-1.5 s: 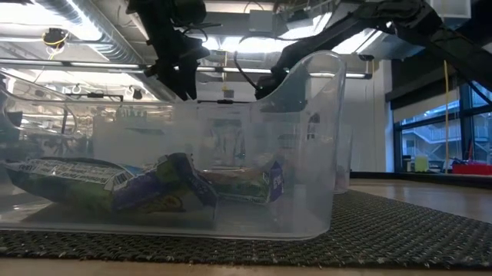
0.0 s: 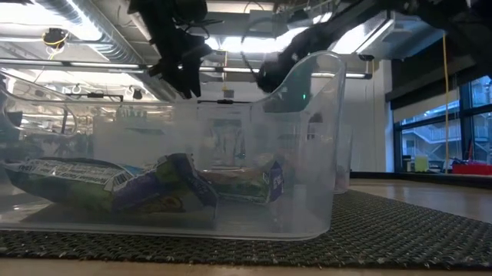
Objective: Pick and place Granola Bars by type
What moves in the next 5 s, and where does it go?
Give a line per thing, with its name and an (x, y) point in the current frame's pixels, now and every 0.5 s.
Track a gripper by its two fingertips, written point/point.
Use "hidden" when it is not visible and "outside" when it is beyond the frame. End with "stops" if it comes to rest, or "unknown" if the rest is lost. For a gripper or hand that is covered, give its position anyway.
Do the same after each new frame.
granola bar in silvery wrapper: (266, 140) (270, 54) (260, 32) (245, 26) (233, 21) (232, 22) (231, 25) (224, 12) (224, 12) (223, 15) (198, 61)
robot's left gripper: (190, 97)/(198, 96) (224, 71)/(230, 67) (224, 35)/(228, 24) (217, 36)/(217, 22) (216, 36)/(216, 20) (217, 32)/(217, 17) (218, 34)/(218, 8) (222, 14)/outside (223, 2)/outside outside (180, 86)/(182, 80)
robot's right gripper: (295, 153)/(293, 153) (277, 65)/(277, 67) (242, 37)/(242, 40) (222, 9)/(223, 13) (231, 21)/(231, 26) (231, 21)/(231, 26) (230, 26)/(230, 30) (221, 9)/(221, 14) (218, 1)/(218, 6) (220, 0)/(220, 14) (263, 61)/(266, 76)

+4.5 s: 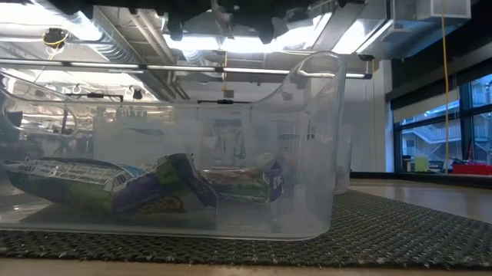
granola bar in silvery wrapper: (223, 15) (198, 61) (174, 107) (154, 144) (153, 147) (154, 148) hidden hidden hidden hidden hidden
robot's left gripper: outside (180, 86)/(182, 80) (172, 125)/(177, 121) (174, 129)/(179, 124) (174, 129)/(179, 124) (175, 129)/(181, 124) (173, 129)/(187, 115) (176, 125)/(188, 110) (178, 61)/(180, 41) (147, 44)/(148, 26) (128, 25)/(124, 5)
robot's right gripper: (220, 0)/(220, 14) (263, 61)/(266, 76) (254, 52)/(257, 69) (254, 52)/(258, 69) (254, 52)/(258, 70) (256, 54)/(260, 71) (269, 25)/(269, 45) (316, 12)/(317, 27) (369, 25)/(367, 41) (375, 27)/(366, 47) (390, 37)/(378, 57)

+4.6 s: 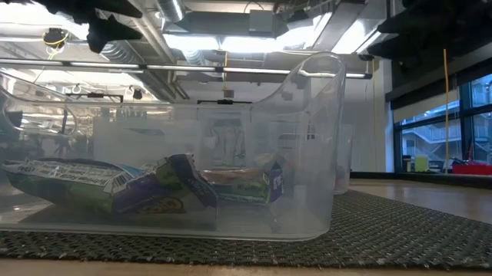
robot's left gripper: (144, 39)/(143, 21) (122, 24)/(118, 3) (118, 41)/(113, 21) (133, 55)/(125, 34) (135, 60)/(128, 40) (138, 80)/(133, 63) stops
robot's right gripper: (378, 30)/(368, 51) (391, 40)/(380, 60) (399, 30)/(386, 50) (403, 16)/(387, 37) (405, 22)/(387, 41) (403, 31)/(386, 49) (402, 38)/(385, 56) stops

